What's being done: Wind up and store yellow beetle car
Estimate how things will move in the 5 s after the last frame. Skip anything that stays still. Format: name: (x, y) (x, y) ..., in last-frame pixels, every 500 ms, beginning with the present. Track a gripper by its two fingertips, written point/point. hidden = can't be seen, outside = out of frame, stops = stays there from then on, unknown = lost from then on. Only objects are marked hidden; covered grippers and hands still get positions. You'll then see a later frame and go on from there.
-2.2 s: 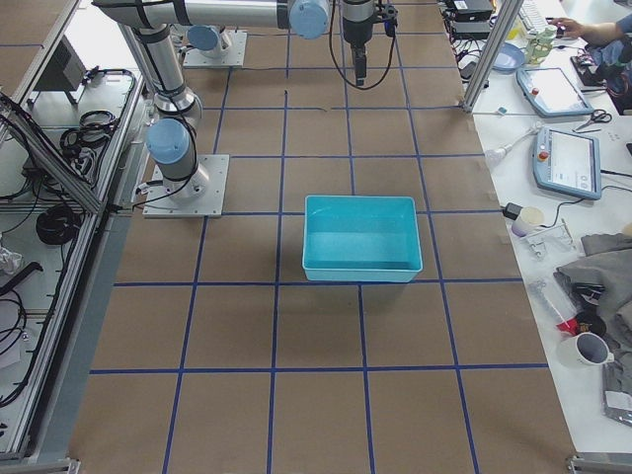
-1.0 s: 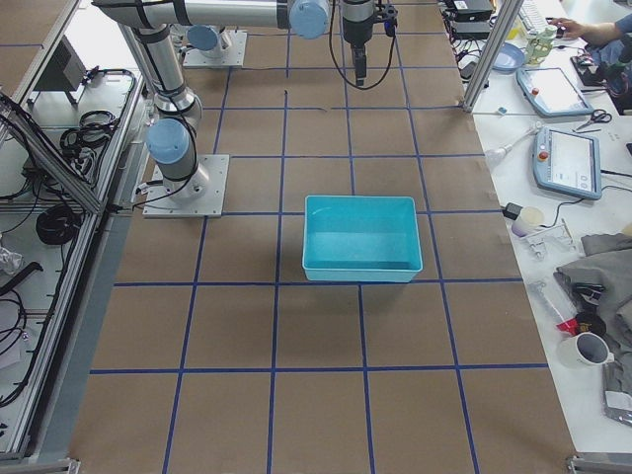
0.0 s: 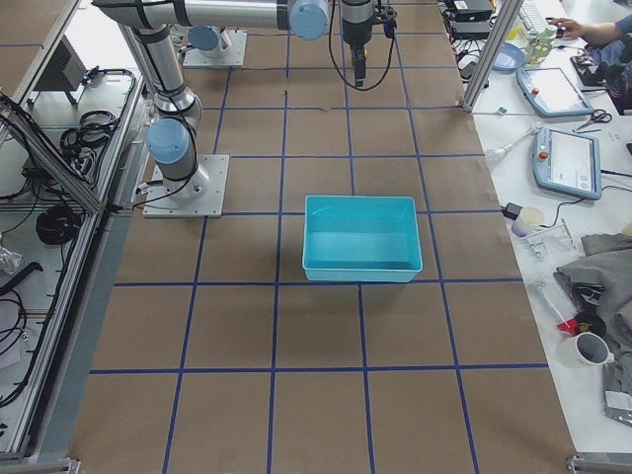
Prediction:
robot's left gripper: outside outside outside outside outside (361, 15)/(341, 19) (369, 32)/(349, 34) (371, 51)/(352, 51) (375, 55)/(356, 56) (372, 58)/(353, 57) (370, 58)/(352, 58)

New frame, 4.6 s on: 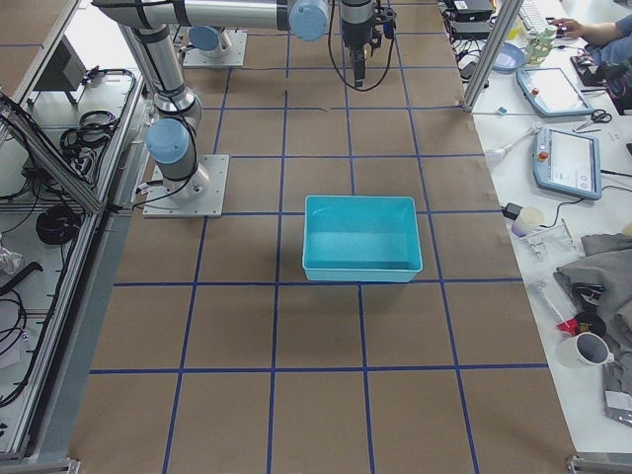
yellow beetle toy car: (364, 54) hidden hidden hidden hidden hidden hidden hidden (351, 59) (351, 96) (353, 149)
robot's left gripper: (371, 58)/(352, 57) (370, 58)/(352, 58) (366, 59)/(355, 59) (365, 59)/(356, 58) (364, 54)/(355, 54) (362, 47)/(354, 47) (360, 42)/(351, 42) (359, 39)/(349, 39) (364, 36)/(346, 35) (367, 32)/(348, 33) (371, 29)/(352, 34)

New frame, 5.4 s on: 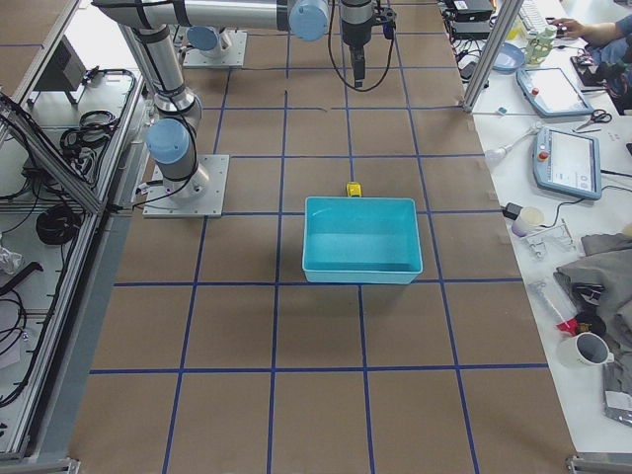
yellow beetle toy car: (354, 191) (354, 191) (354, 191) (354, 191) (354, 191) (354, 191) (355, 190) (358, 188) (361, 187) (362, 199) (362, 216)
robot's left gripper: (367, 19)/(351, 28) (356, 0)/(347, 11) outside outside stops
robot's right gripper: (356, 67)/(359, 87) (354, 69)/(359, 89) (339, 92)/(351, 110) (329, 123)/(349, 136) (330, 154)/(356, 160) (340, 181)/(366, 181) (342, 189)/(368, 187) (344, 192)/(365, 190) (351, 193)/(362, 191) (372, 173)/(385, 172) (377, 191)/(391, 190)

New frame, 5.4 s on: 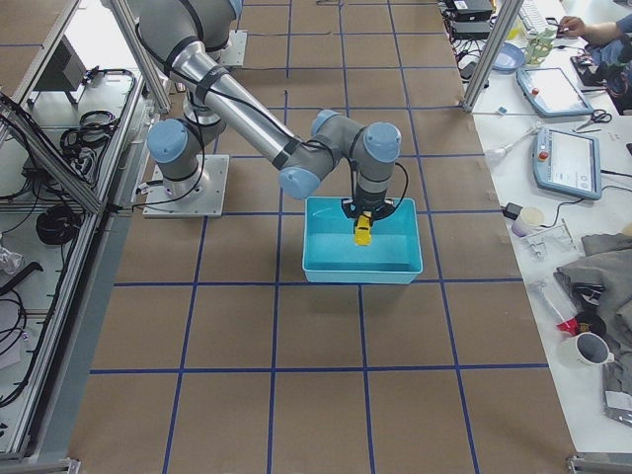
yellow beetle toy car: (362, 230) (355, 242) stops
robot's right gripper: (357, 224)/(370, 225) (350, 237)/(363, 237) (348, 238)/(361, 238) (349, 221)/(380, 223) (346, 168)/(379, 179) (338, 132)/(363, 154) (346, 88)/(364, 109) (346, 54)/(356, 74) (354, 47)/(355, 67) (364, 50)/(365, 70) (367, 54)/(367, 74)

